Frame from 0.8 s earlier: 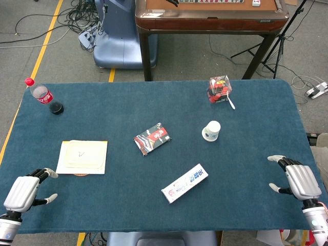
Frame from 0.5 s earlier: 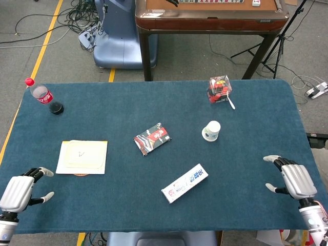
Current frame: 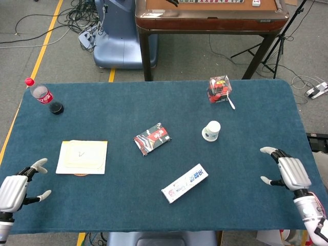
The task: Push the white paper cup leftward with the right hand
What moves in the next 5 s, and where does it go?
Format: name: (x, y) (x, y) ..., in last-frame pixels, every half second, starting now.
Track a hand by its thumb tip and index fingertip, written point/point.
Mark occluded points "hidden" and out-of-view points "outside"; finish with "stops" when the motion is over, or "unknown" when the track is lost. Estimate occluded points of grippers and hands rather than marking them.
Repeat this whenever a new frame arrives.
white paper cup: (211, 131) (211, 131) (211, 131) (211, 131) (211, 131) (209, 132) (205, 135) (195, 140) (189, 144) (185, 148) (179, 151)
right robot hand: (261, 177)/(260, 150) (259, 151)/(251, 132) (247, 135)/(237, 122) (236, 130)/(226, 119) (231, 131)/(221, 119) (225, 133)/(215, 122) (220, 136)/(210, 126) (210, 139)/(199, 129) (205, 141)/(193, 132) (198, 144)/(186, 135) (192, 145)/(179, 136)

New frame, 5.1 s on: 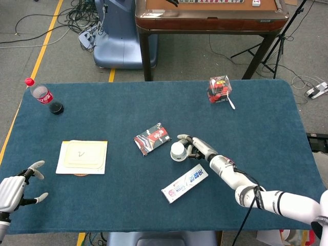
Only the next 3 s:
white paper cup: (178, 152) (175, 154) (169, 158) stops
right robot hand: (191, 146)/(178, 136) (186, 147)/(173, 138) (179, 150)/(166, 141) (184, 151)/(180, 130) (224, 154)/(219, 126) (259, 174)/(256, 147) (280, 186)/(278, 159)

